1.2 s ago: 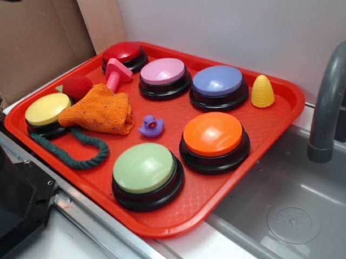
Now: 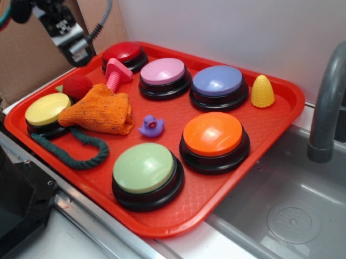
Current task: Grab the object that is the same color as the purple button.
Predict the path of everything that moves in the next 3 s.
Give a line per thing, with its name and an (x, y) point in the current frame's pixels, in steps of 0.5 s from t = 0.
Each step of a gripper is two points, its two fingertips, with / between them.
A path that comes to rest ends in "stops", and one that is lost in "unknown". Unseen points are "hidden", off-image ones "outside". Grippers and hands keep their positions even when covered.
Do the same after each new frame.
purple rubber duck: (152, 127) (152, 127) (152, 127) (152, 126) (152, 125) (146, 115) (124, 75)
robot's right gripper: (68, 34)/(88, 55) (114, 73)/(132, 94) (132, 94)/(148, 116) (144, 112)/(160, 137) (149, 117)/(164, 140) (150, 118)/(162, 135) (125, 83)/(141, 95)

